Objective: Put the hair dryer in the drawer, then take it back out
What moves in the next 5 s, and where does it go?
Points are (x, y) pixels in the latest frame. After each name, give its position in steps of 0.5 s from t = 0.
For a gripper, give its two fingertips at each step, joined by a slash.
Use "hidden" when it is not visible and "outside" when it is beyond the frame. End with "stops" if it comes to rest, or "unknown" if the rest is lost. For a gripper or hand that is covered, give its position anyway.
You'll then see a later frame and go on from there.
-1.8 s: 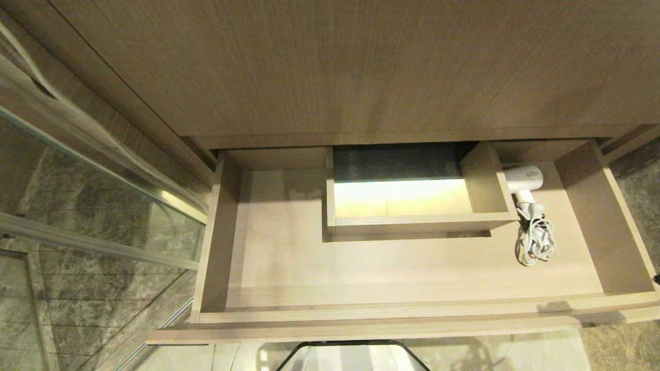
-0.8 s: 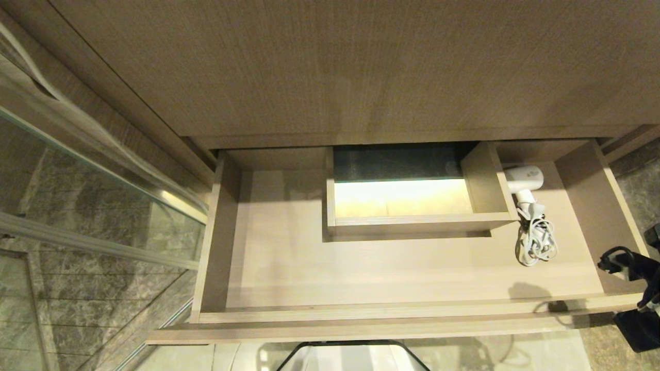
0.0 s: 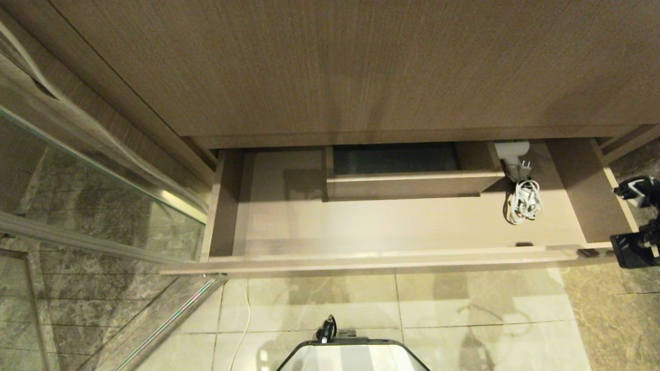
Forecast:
wooden drawer: (407, 200) (404, 181) (404, 176) (404, 176) (404, 177) (403, 165) (402, 155) stops
white hair dryer with bundled cord: (517, 175) (510, 152) (508, 147) (508, 146) (509, 150) hidden hidden hidden hidden hidden hidden
robot's right gripper: (622, 253)/(623, 253) (609, 195)/(611, 195) (616, 236)/(618, 236) (597, 230)/(599, 229) (581, 197)/(582, 196) (580, 182)/(581, 182) (584, 218)/(585, 217) (574, 219)/(575, 218) (534, 242)/(535, 240) (516, 253)/(516, 251) (492, 234)/(494, 228)

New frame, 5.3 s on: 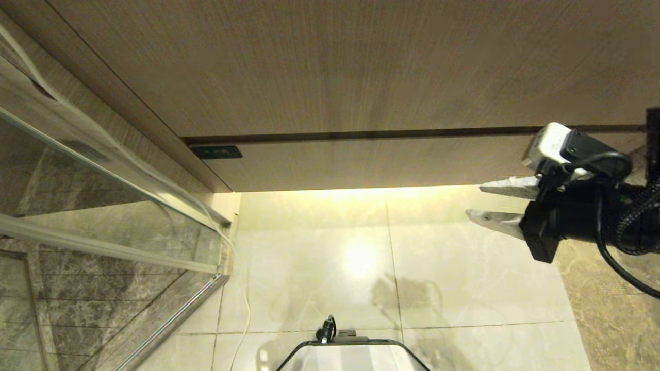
robot's right gripper: (466, 218)/(479, 191) (444, 204)/(463, 154) (442, 204)/(457, 150) (425, 188)/(444, 136) (420, 184)/(442, 135) (417, 178)/(437, 128) (423, 183)/(434, 131) (440, 199)/(446, 150) (437, 191)/(450, 143) (425, 187)/(437, 139) (420, 180)/(433, 133)

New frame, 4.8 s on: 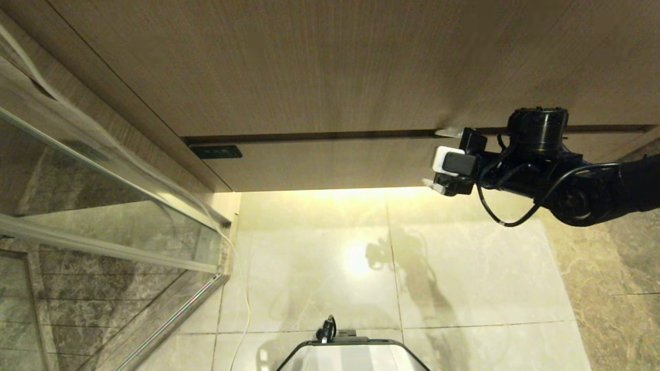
wooden drawer: (402, 155) (402, 155) (402, 155) (402, 157) (402, 159) (403, 164) (403, 170) (404, 177) (405, 188) (406, 196) (406, 199)
white hair dryer with bundled cord: hidden hidden hidden hidden hidden hidden hidden (505, 146) (509, 154) (512, 163) (513, 166)
robot's right gripper: (422, 182)/(435, 134) (418, 180)/(430, 134) (413, 181)/(425, 136) (417, 195)/(427, 151) (424, 203)/(432, 159) (430, 210)/(439, 166) (435, 222)/(441, 176) (451, 247)/(457, 201) (467, 257)/(482, 212) (484, 252)/(505, 207) (529, 255)/(541, 232)

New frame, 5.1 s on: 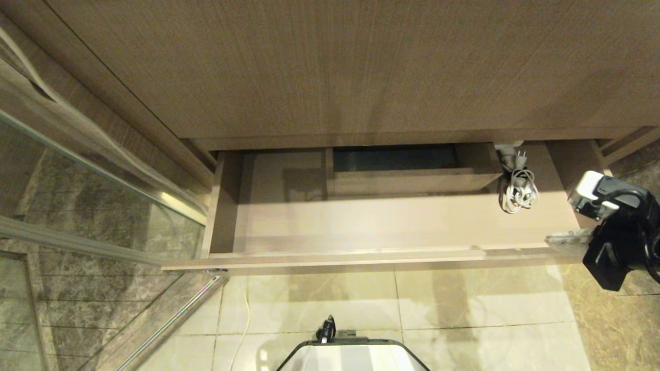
wooden drawer: (406, 200) (407, 203) (408, 209) (409, 217) (410, 221) stops
white hair dryer with bundled cord: (514, 167) (515, 171) (517, 176) (520, 181) stops
robot's right gripper: (545, 247)/(548, 242) (577, 232)/(578, 231) (584, 230)/(585, 229) (562, 200)/(563, 199) (554, 204)/(555, 204) (560, 203)/(562, 203) (560, 191)/(561, 191) (549, 182)/(554, 181) (531, 189)/(561, 184) (519, 191)/(557, 186) (506, 190)/(545, 185)

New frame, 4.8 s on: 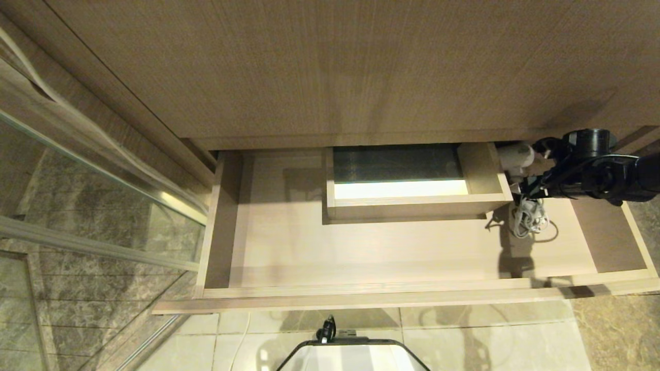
white hair dryer with bundled cord: (521, 185) (521, 185) (521, 185) (521, 185) (522, 184) (544, 187) (567, 190) (591, 191) (633, 167) (655, 155) hidden
robot's right gripper: (512, 191)/(552, 186) (500, 189)/(537, 184) (498, 193)/(535, 189) (504, 196)/(527, 193) (509, 191)/(527, 189) (530, 186)/(549, 182) (560, 197)/(580, 192) (592, 208)/(615, 201) (650, 206)/outside outside outside

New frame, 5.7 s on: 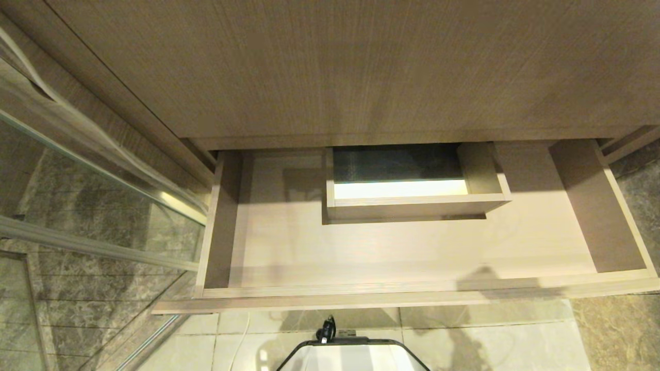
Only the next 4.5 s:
wooden drawer: (410, 223) (435, 234) (459, 249) (459, 251) (445, 246) (412, 234) (412, 238) (440, 252) (461, 263) (460, 265)

